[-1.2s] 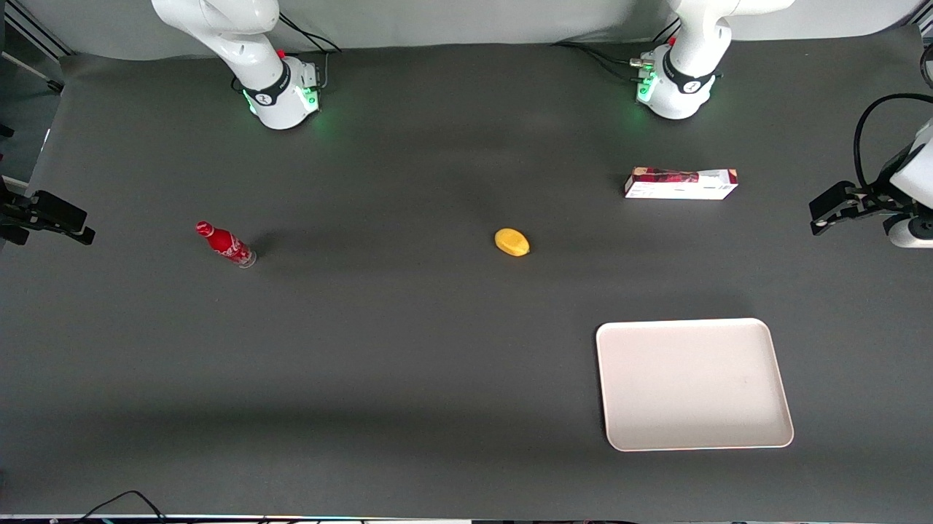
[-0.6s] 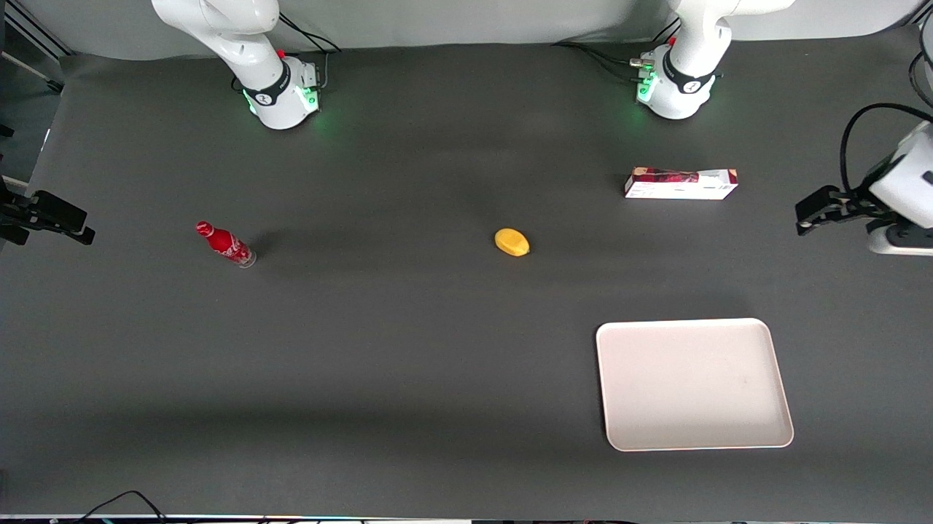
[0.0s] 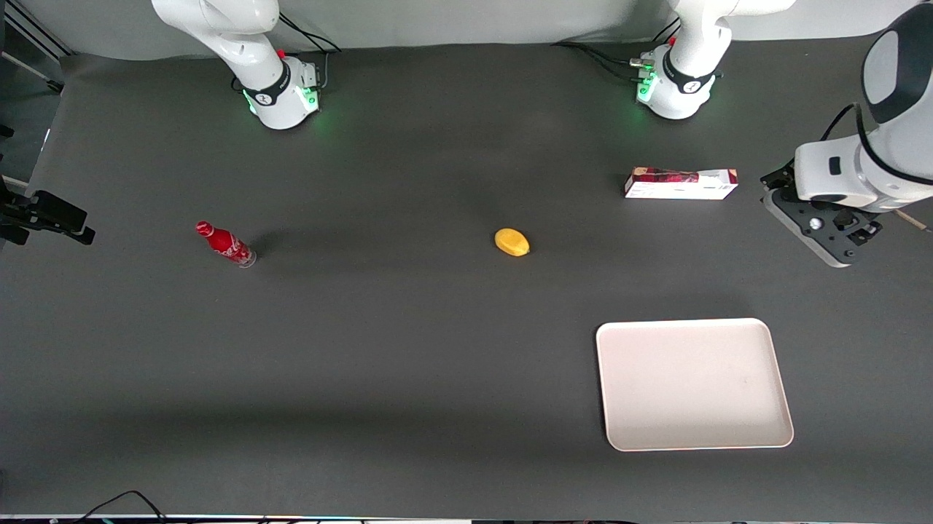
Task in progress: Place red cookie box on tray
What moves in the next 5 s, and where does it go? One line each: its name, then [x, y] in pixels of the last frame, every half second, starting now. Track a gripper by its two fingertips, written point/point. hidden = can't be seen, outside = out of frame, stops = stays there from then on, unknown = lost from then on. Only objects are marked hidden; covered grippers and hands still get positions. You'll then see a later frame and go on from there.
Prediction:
red cookie box: [681, 183] [681, 183] [681, 183] [681, 183] [681, 183] [681, 183] [680, 183] [675, 183] [679, 204] [718, 240] [772, 290]
gripper: [766, 200]/[810, 238] [747, 186]/[771, 229] [717, 169]/[727, 209] [692, 160]/[698, 196] [685, 164]/[688, 200] [680, 166]/[683, 201] [677, 178]/[678, 189] [672, 179]/[673, 184] [677, 197]/[679, 200] [711, 228]/[715, 231] [802, 300]/[807, 303]

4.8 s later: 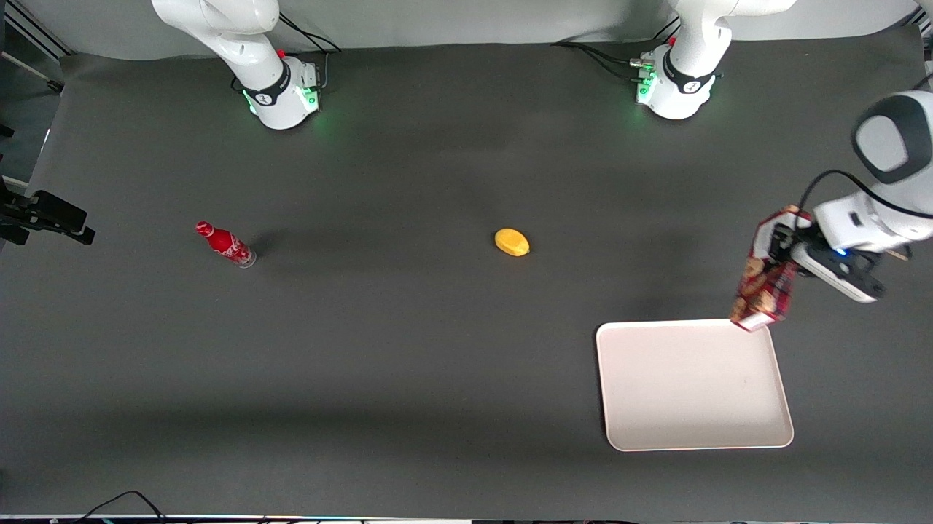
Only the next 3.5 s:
red cookie box: [770, 269] [775, 322] [781, 374] [773, 383] stops
gripper: [763, 266]/[767, 269] [827, 348]/[832, 349] [787, 381]/[792, 382] [765, 379]/[769, 379] [763, 384]/[779, 384] [787, 388]/[832, 387] [808, 354]/[853, 347] [815, 273]/[874, 270]

